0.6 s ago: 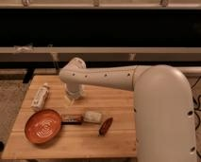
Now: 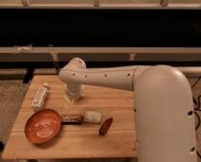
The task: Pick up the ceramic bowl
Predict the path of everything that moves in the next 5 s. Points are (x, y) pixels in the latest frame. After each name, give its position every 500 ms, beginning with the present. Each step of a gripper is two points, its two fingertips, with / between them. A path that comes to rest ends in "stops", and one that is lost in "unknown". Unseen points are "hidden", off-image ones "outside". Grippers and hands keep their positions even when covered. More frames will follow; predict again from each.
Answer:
orange ceramic bowl: (43, 127) (43, 127) (43, 127) (43, 127) (43, 127) (43, 127) (43, 127) (43, 127) (44, 130) (45, 132) (43, 131)
robot's right gripper: (83, 97)/(68, 111) (83, 97)/(68, 111) (83, 97)/(68, 111) (83, 97)/(68, 111) (83, 97)/(68, 111) (81, 101)/(65, 115) (70, 111)/(55, 127) (63, 115)/(53, 126) (59, 120)/(58, 121) (57, 118)/(56, 119) (53, 116)/(52, 117)

